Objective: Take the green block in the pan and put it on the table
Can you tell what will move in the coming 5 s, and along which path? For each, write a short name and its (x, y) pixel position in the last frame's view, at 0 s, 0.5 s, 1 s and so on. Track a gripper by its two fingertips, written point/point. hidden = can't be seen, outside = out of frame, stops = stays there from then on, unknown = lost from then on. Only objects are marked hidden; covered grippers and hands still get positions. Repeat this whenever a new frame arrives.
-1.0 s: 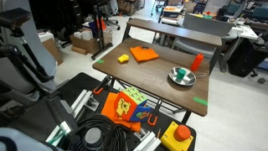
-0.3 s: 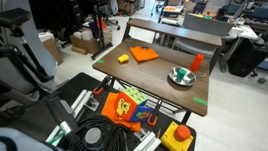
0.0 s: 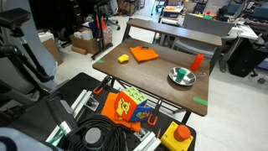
green cylindrical block: (181, 74) (181, 74) (181, 74) (181, 74) (181, 74) (181, 74) (181, 74) (182, 74) (183, 74) (184, 74) (184, 58)
gripper: outside outside (229, 11)/(193, 10) (215, 31)/(189, 28) (206, 43)/(185, 39) (195, 56)/(177, 51) (191, 66)/(175, 60) (191, 72)/(175, 67) (191, 76)/(177, 72) (187, 78)/(179, 75) (192, 60)/(184, 58)

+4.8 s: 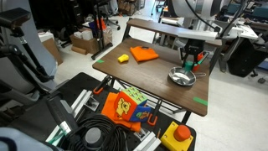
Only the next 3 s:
green cylindrical block: (188, 66) (176, 45) (157, 52) (154, 65) (157, 72) stops
gripper: (191, 71)/(183, 69) (181, 48)/(173, 47) (161, 55)/(154, 55) (158, 68)/(151, 68) (161, 73)/(154, 74) (167, 70)/(153, 73) (185, 57)/(165, 55)

